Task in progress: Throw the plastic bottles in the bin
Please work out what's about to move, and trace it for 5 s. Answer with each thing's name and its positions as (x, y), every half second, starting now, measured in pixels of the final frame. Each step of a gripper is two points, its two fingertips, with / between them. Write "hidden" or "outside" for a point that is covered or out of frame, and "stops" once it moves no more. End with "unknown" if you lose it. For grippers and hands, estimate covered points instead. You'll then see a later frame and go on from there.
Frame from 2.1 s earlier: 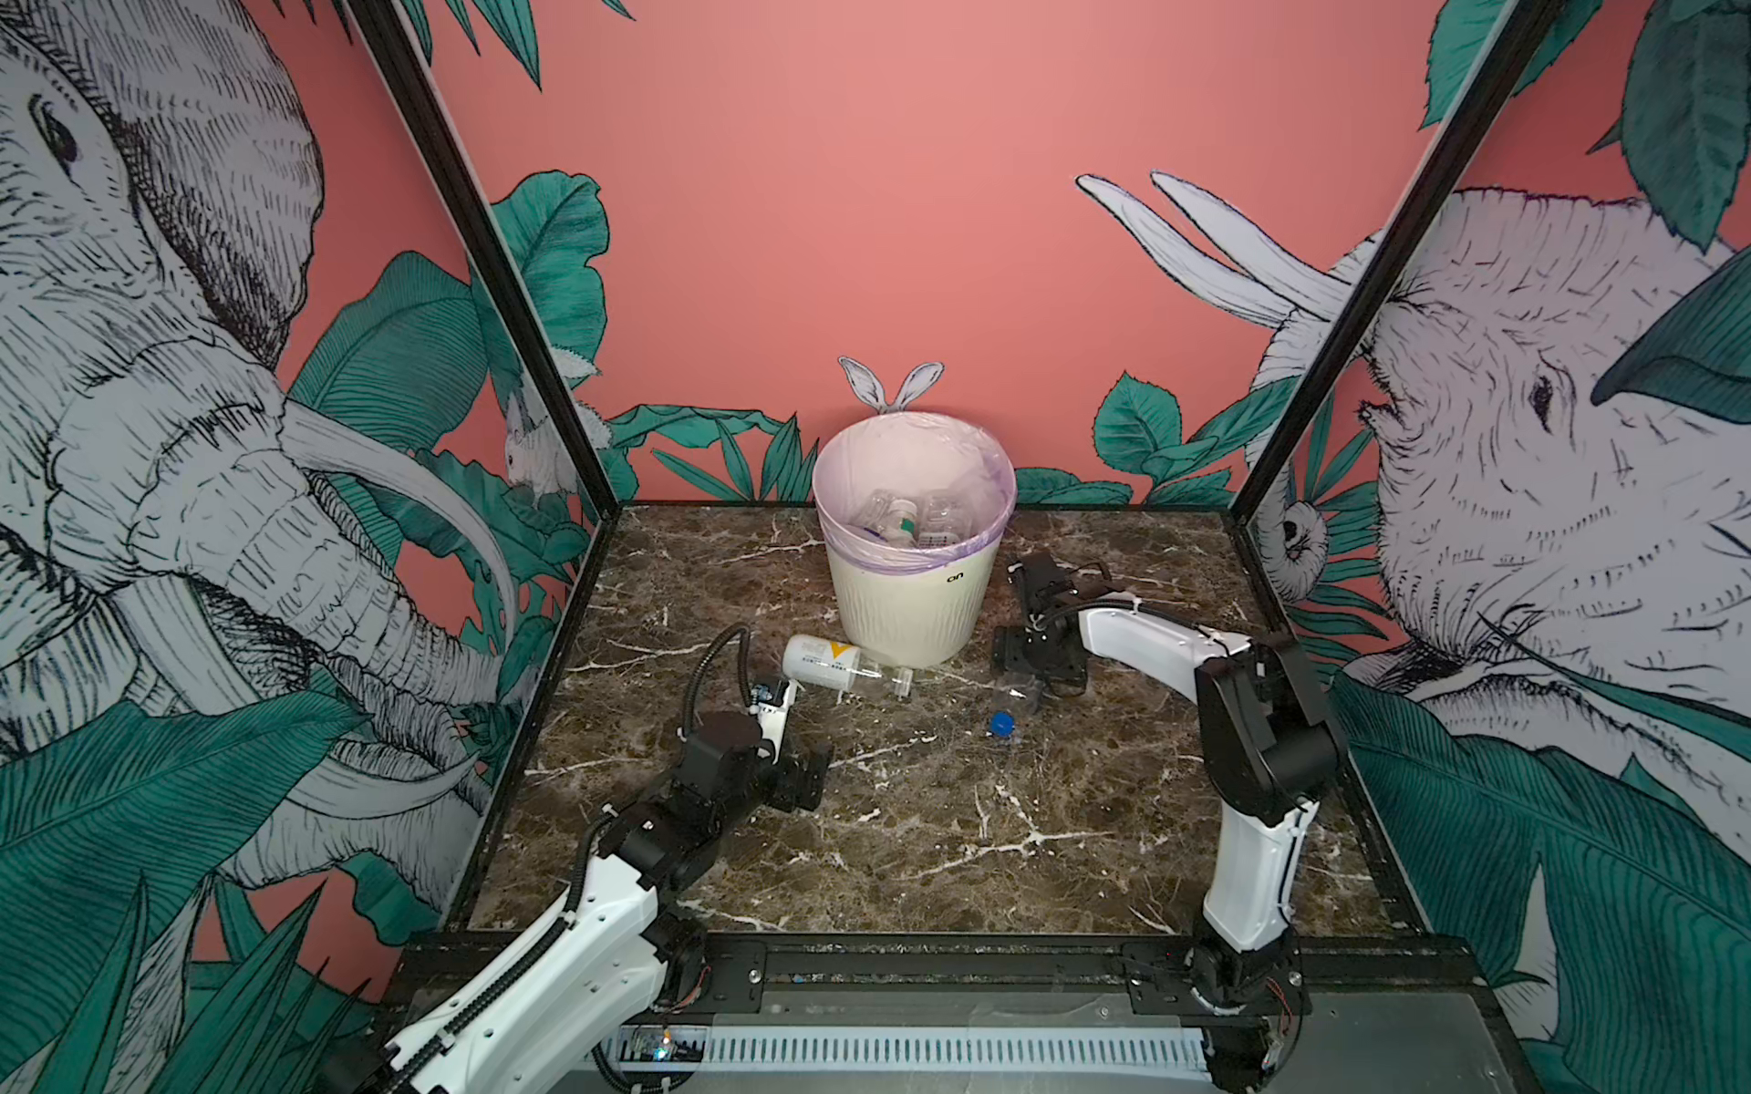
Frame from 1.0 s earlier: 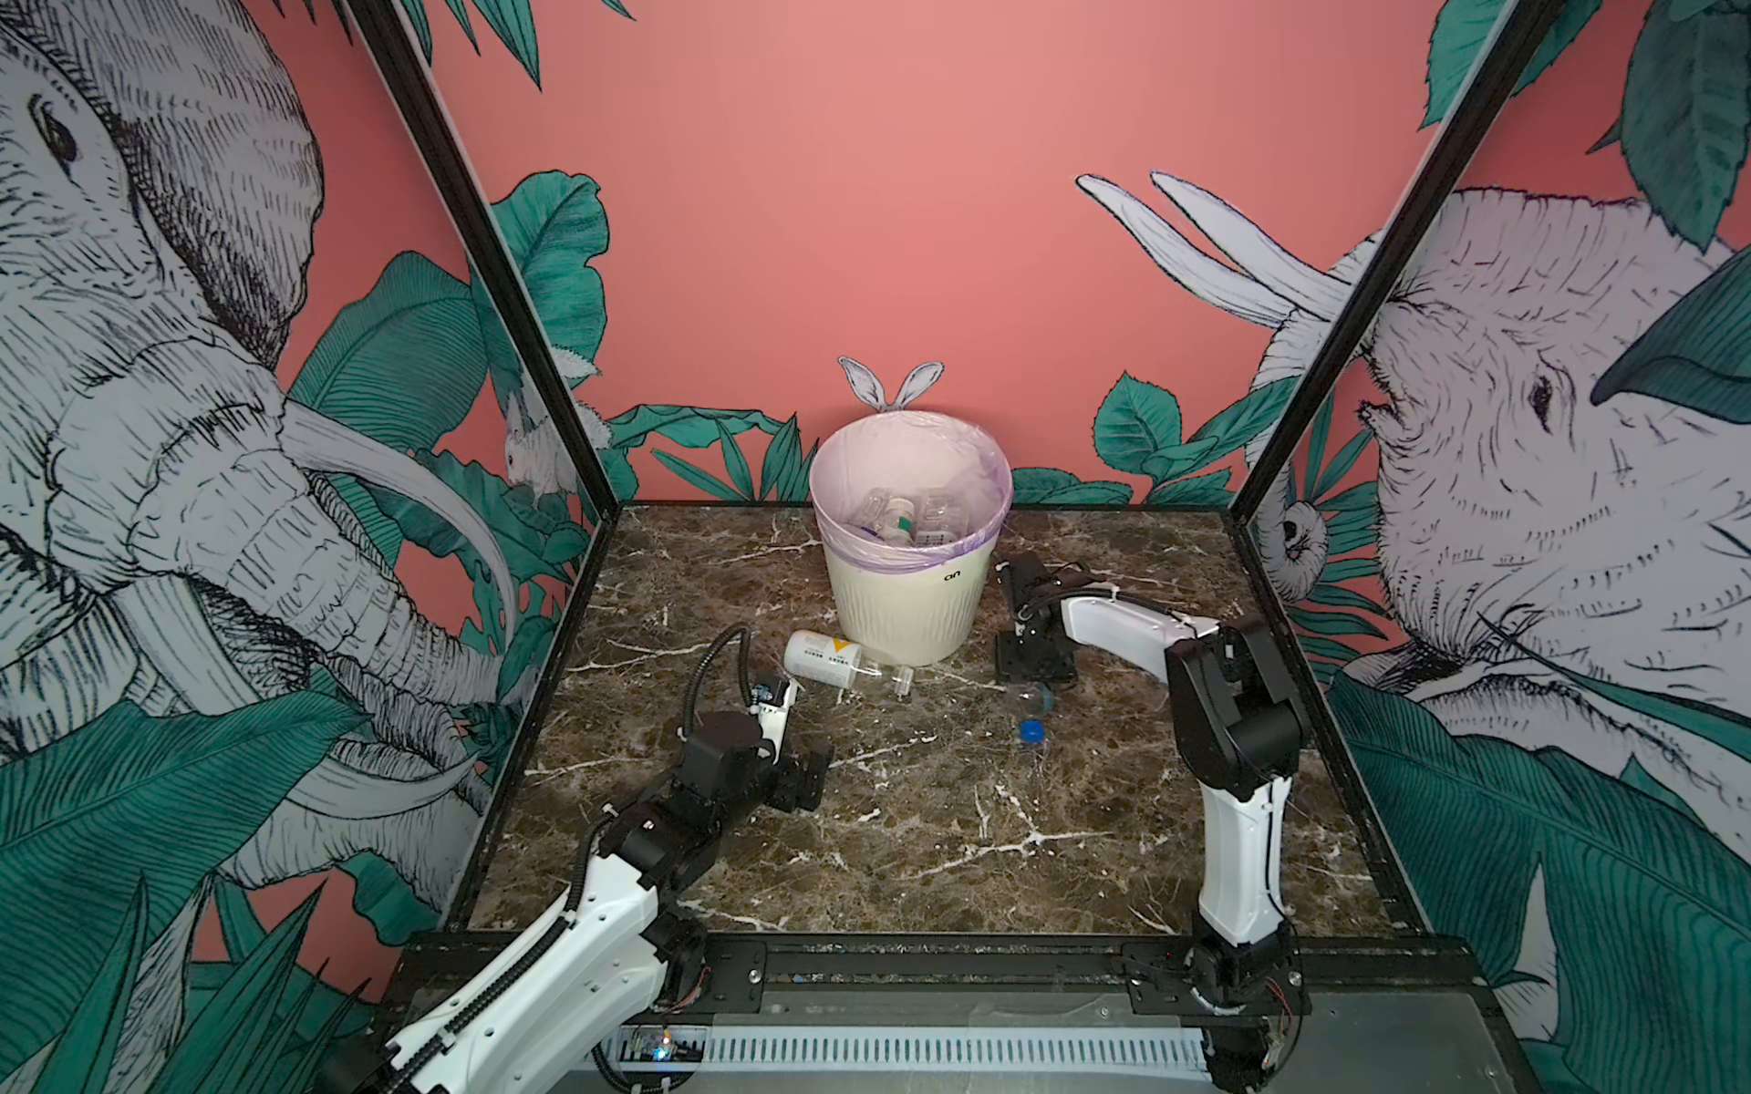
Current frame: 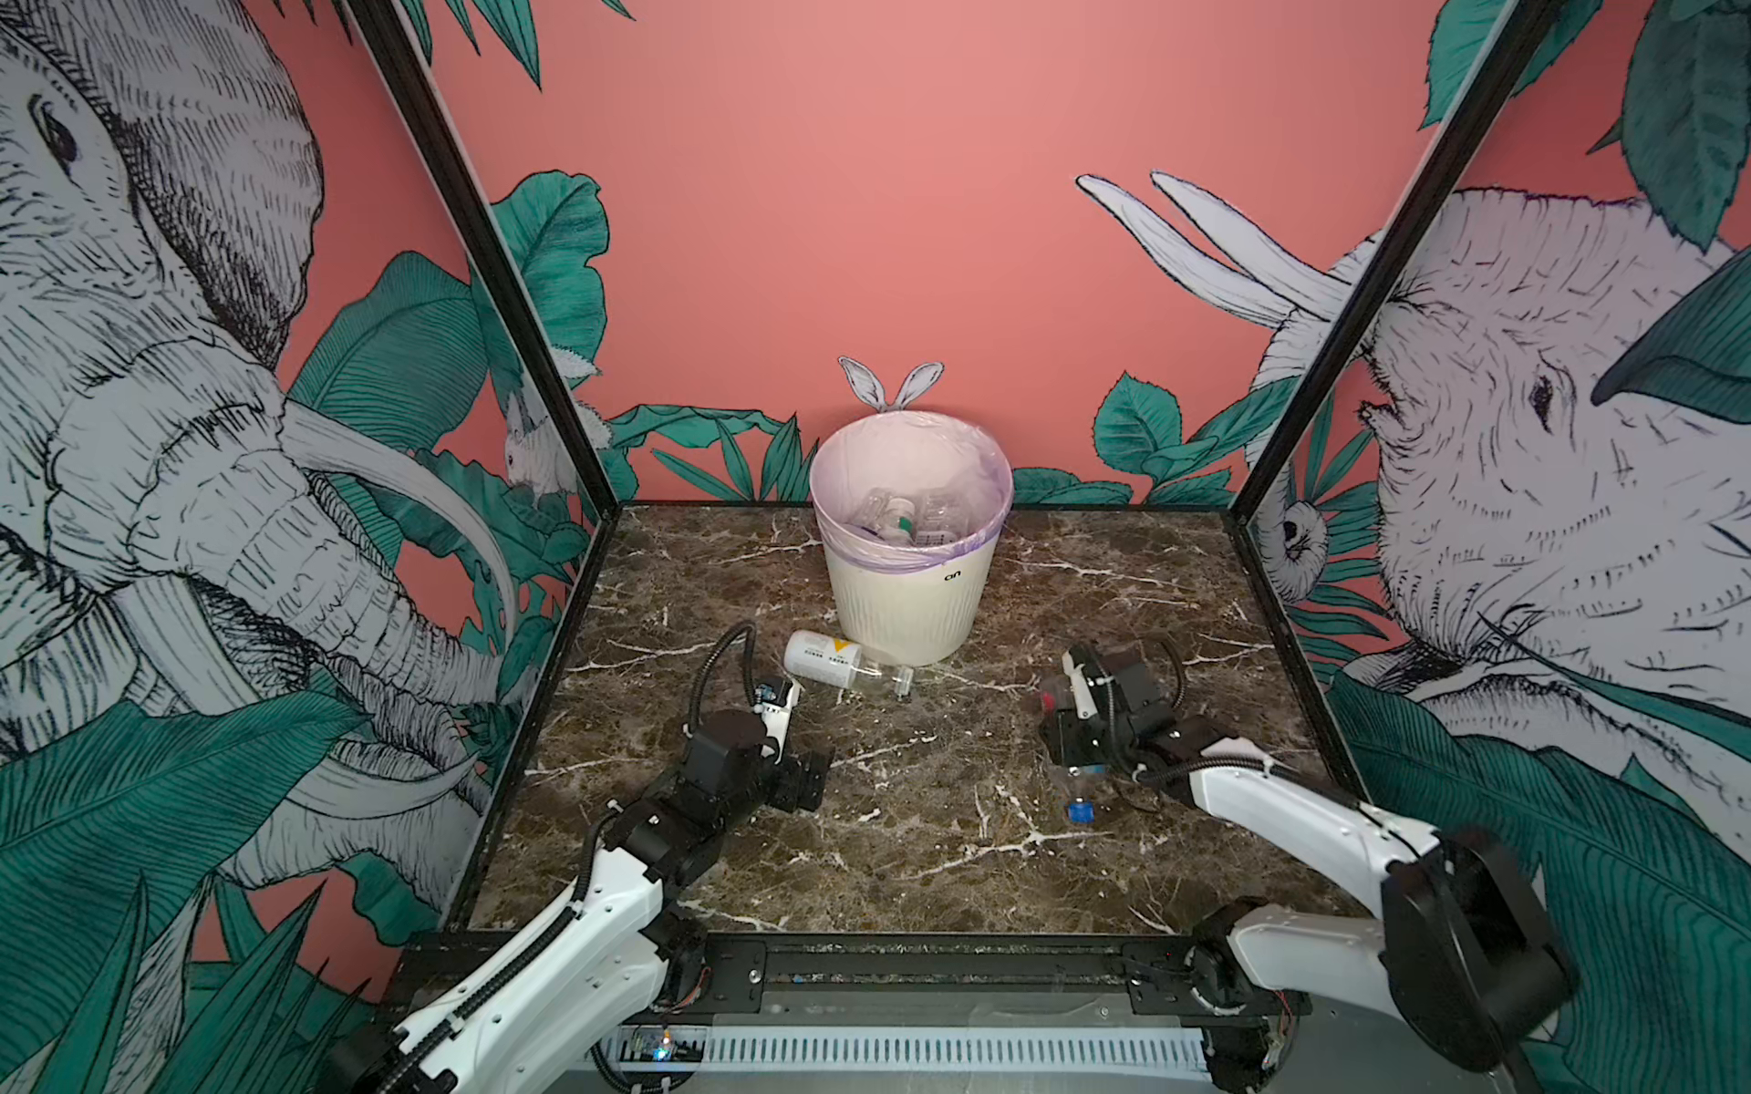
clear bottle with blue cap: (1075, 744) (1084, 651) (941, 405) (915, 509) stops
robot's left gripper: (770, 733)/(831, 751) (770, 733)/(831, 751) (770, 732)/(831, 750) (770, 731)/(831, 749) (765, 721)/(831, 729) (783, 698)/(843, 672) (801, 708)/(848, 664) (821, 699)/(856, 647) (829, 687)/(856, 634) (826, 698)/(851, 656) (793, 706)/(835, 670)
robot's right gripper: (1042, 729)/(1073, 727) (1048, 638)/(1082, 629) (904, 370)/(974, 369) (946, 446)/(1014, 443) (1019, 577)/(1088, 568) (1083, 707)/(1154, 701) (1099, 754)/(1169, 757) (1106, 752)/(1174, 757) (1110, 749)/(1178, 755) stops

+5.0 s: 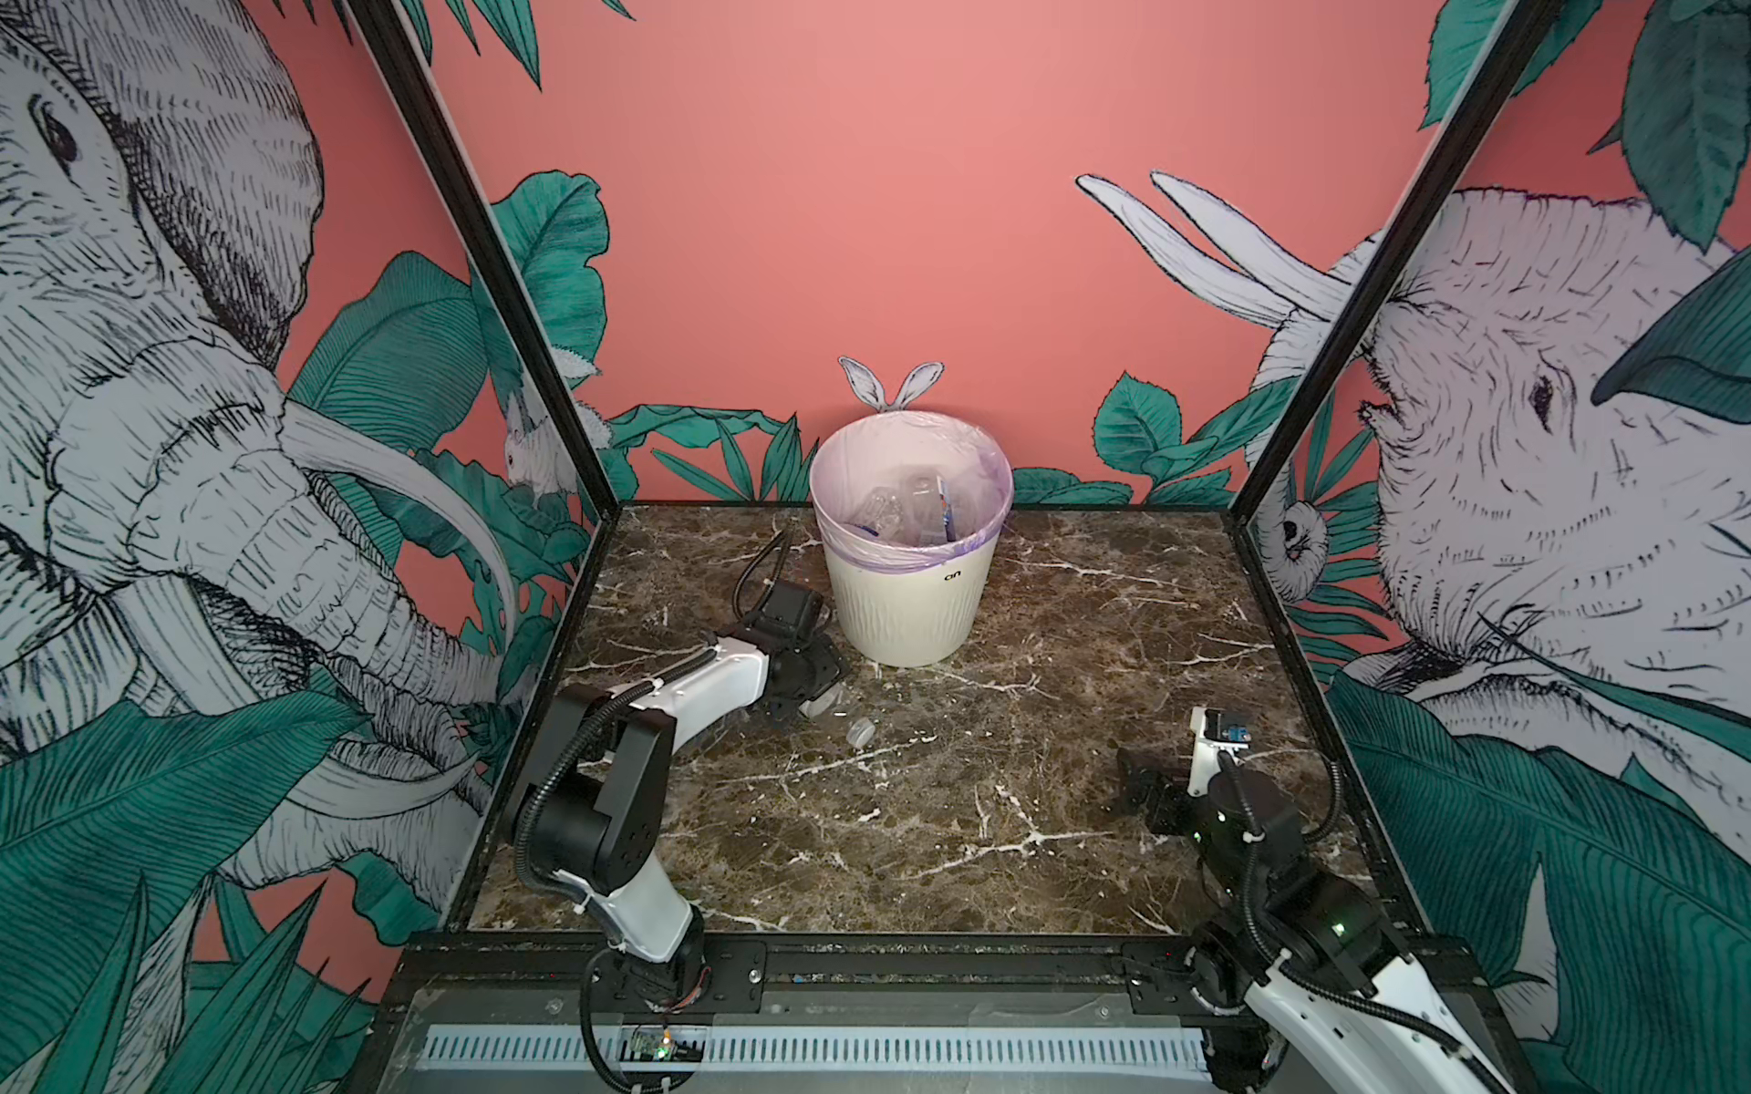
bottle with white and yellow label: (815, 689) (806, 701) (799, 710) (792, 718) (779, 728) (764, 739) (731, 710) (795, 434) (910, 497) stops
robot's left gripper: (793, 706)/(835, 669) (780, 713)/(831, 688) (772, 712)/(821, 697) (778, 713)/(818, 703) (777, 722)/(816, 716) (760, 734)/(799, 732) (722, 697)/(765, 698) (797, 374)/(841, 372) (819, 404)/(885, 403) (764, 468)/(836, 476) (726, 584)/(800, 587)

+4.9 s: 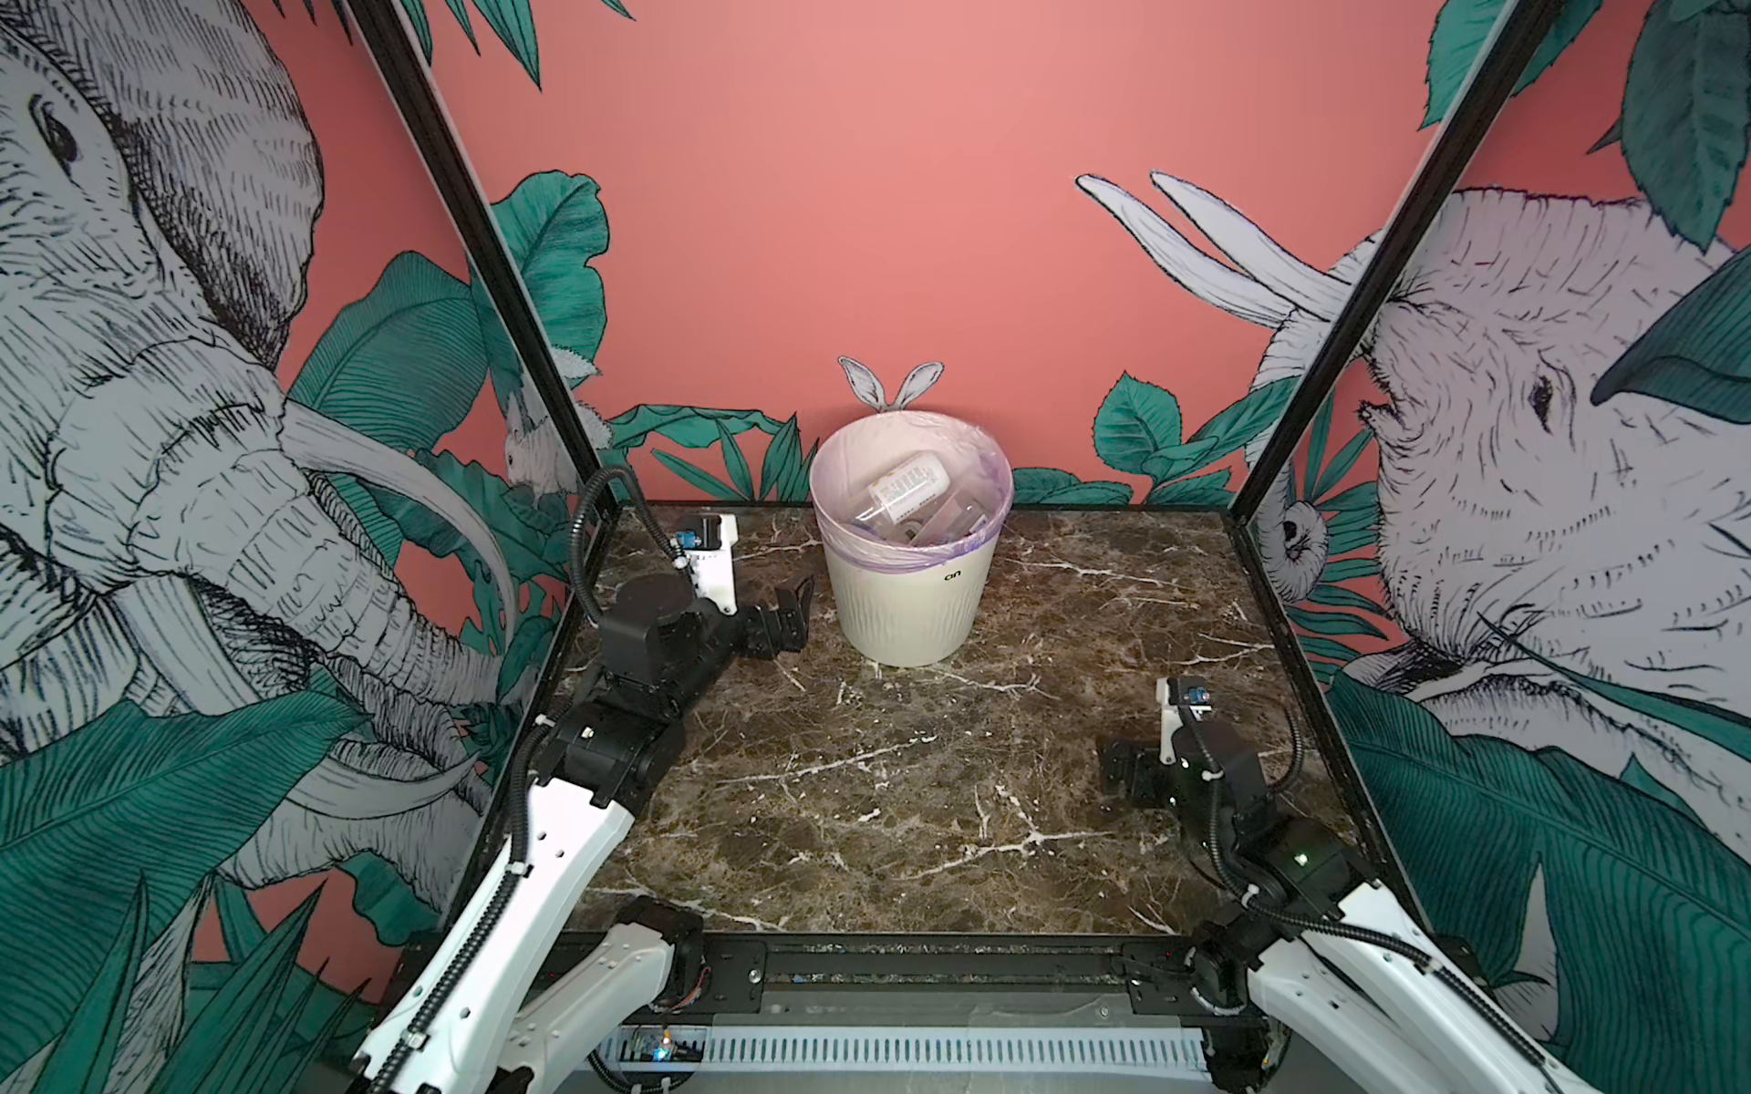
robot's left gripper: (735, 570)/(807, 575) (691, 644)/(767, 641) (687, 635)/(762, 639) (678, 635)/(748, 638) (680, 647)/(747, 652) (682, 650)/(746, 656) (687, 629)/(748, 636) (684, 644)/(747, 648) stops
robot's right gripper: (1099, 738)/(1168, 740) (1089, 693)/(1160, 687) (1080, 670)/(1152, 660) (1090, 655)/(1160, 650) (1101, 644)/(1171, 641) (1101, 641)/(1170, 639) (1113, 646)/(1180, 646) stops

